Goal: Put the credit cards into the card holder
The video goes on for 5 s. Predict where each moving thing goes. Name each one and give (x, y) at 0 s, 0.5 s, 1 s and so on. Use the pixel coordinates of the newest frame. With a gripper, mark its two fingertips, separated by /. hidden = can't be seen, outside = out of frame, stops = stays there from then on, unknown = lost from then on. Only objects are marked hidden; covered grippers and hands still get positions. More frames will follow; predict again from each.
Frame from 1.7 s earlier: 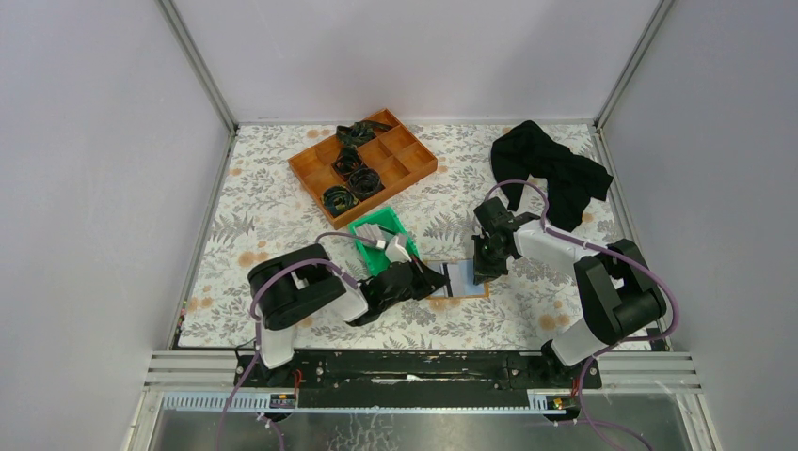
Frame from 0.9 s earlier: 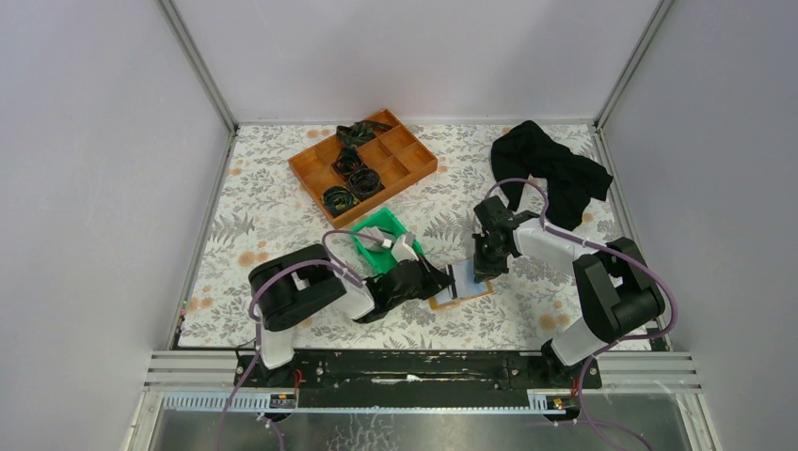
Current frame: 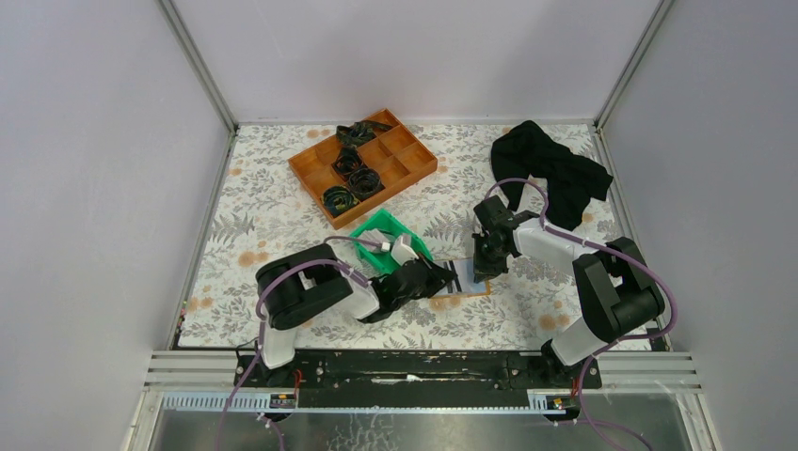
card with black stripe: (450, 278) (453, 278) (454, 277) (454, 277) (454, 277) (456, 277) (461, 277) (468, 277) (475, 278) stops
robot's left gripper: (455, 271)/(455, 271) (459, 273)/(460, 273) (456, 276)/(461, 274) (454, 275)/(461, 273) (454, 274)/(465, 272) (454, 273)/(467, 272) (458, 272)/(472, 272) (463, 273)/(479, 275) (468, 273)/(484, 276) stops
robot's right gripper: (477, 280)/(477, 280) (477, 279)/(477, 279) (477, 273)/(480, 273) (480, 270)/(484, 270) (481, 269)/(483, 269) (483, 269)/(485, 269) (487, 273)/(487, 273) (488, 272)/(488, 272) (489, 273)/(489, 273) (494, 273)/(494, 273) (497, 281)/(498, 281)

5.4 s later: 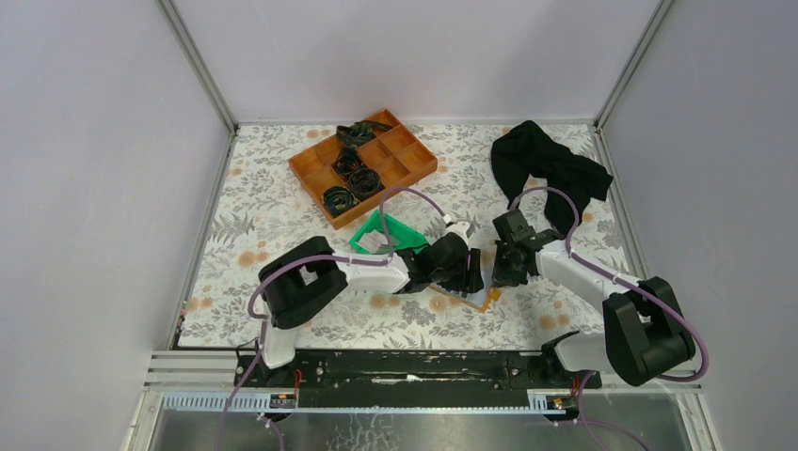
orange card holder with clear sleeves: (464, 282) (459, 279) (455, 276) (445, 269) stops
green plastic bin: (389, 249) (389, 249) (389, 248) (387, 246) (377, 244) (375, 245) (375, 245) (375, 245) (375, 246) (375, 248) (370, 250)
card with black stripe: (471, 284) (467, 282) (463, 281) (455, 271) stops
robot's left gripper: (463, 278)/(481, 281) (448, 268)/(478, 270) (448, 262)/(478, 263) (423, 275)/(453, 275) (406, 285)/(436, 284) (388, 289)/(418, 287) (363, 288)/(394, 279) (337, 304)/(365, 288) stops
robot's right gripper: (498, 283)/(498, 283) (495, 286)/(496, 286) (487, 278)/(487, 278) (481, 266)/(481, 266) (481, 253)/(482, 253) (483, 237)/(486, 238) (415, 206)/(427, 203) (369, 209)/(382, 204) (364, 223)/(376, 219) (363, 235)/(375, 230) (359, 238)/(366, 235)

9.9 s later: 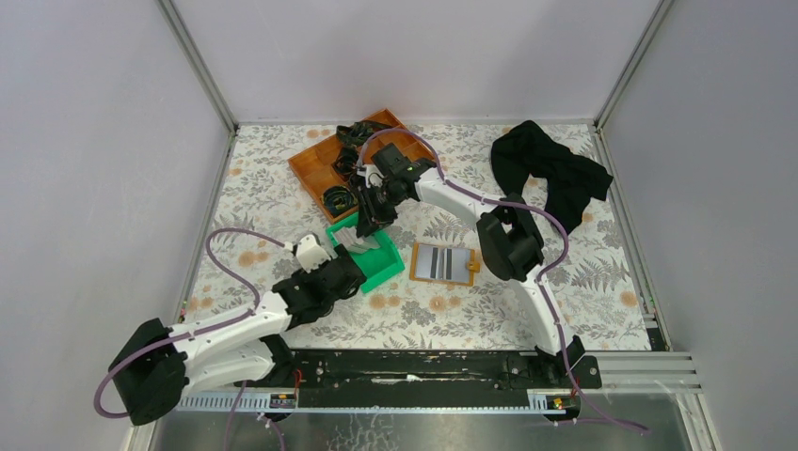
white credit card: (357, 239) (357, 239) (357, 239) (358, 238) (360, 236) (364, 232) (365, 231) (377, 223) (399, 226) (416, 247) (420, 260)
robot's left gripper: (332, 285)/(359, 269) (335, 283)/(362, 269) (336, 283)/(362, 270) (335, 283)/(362, 270) (336, 283)/(362, 270) (337, 283)/(363, 269) (337, 280)/(365, 266) (335, 259)/(363, 245) (344, 240)/(374, 233) (385, 234)/(407, 239) (405, 244)/(416, 252)
robot's right gripper: (359, 236)/(364, 235) (360, 235)/(363, 234) (360, 235)/(363, 234) (361, 233)/(364, 232) (368, 227)/(370, 227) (373, 224)/(374, 224) (375, 223)/(375, 223) (382, 220)/(382, 220) (396, 208)/(396, 208) (423, 236)/(423, 236) (426, 249)/(426, 249)

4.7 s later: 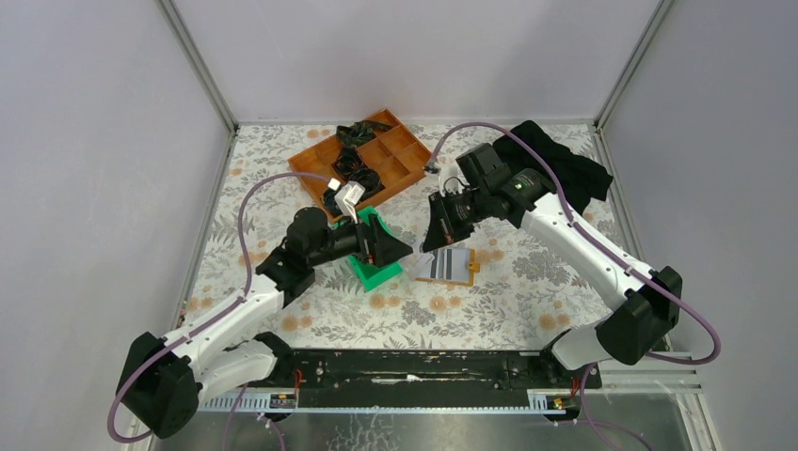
white credit card: (420, 258) (419, 262) (416, 265) (413, 268) (410, 255) (417, 239) (421, 237) (426, 238) (438, 245) (458, 258) (460, 263)
robot's left gripper: (396, 239)/(413, 247) (409, 250)/(416, 258) (413, 259)/(413, 260) (413, 260)/(413, 260) (408, 245)/(408, 245) (414, 231)/(414, 231) (418, 229)/(418, 229) (418, 234)/(420, 230) (409, 249)/(416, 243) (422, 259)/(431, 257) (420, 267)/(429, 266)
robot's right gripper: (425, 248)/(425, 248) (425, 249)/(425, 249) (423, 253)/(423, 253) (421, 251)/(424, 251) (429, 238)/(439, 237) (431, 237)/(441, 239) (427, 235)/(433, 236) (427, 236)/(427, 236) (442, 241)/(442, 241) (464, 251)/(464, 251) (467, 256)/(467, 256)

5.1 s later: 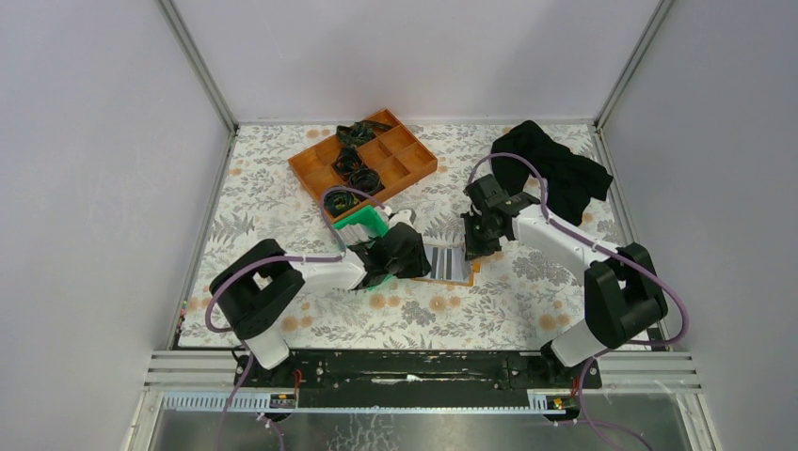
robot's right gripper: (468, 257)/(468, 257) (477, 258)/(477, 258) (473, 264)/(473, 264) (475, 263)/(475, 263) (474, 262)/(474, 262) (473, 261)/(473, 261) (472, 261)/(472, 261) (466, 253)/(466, 253) (461, 251)/(461, 251) (457, 248)/(457, 248) (452, 248)/(452, 248)

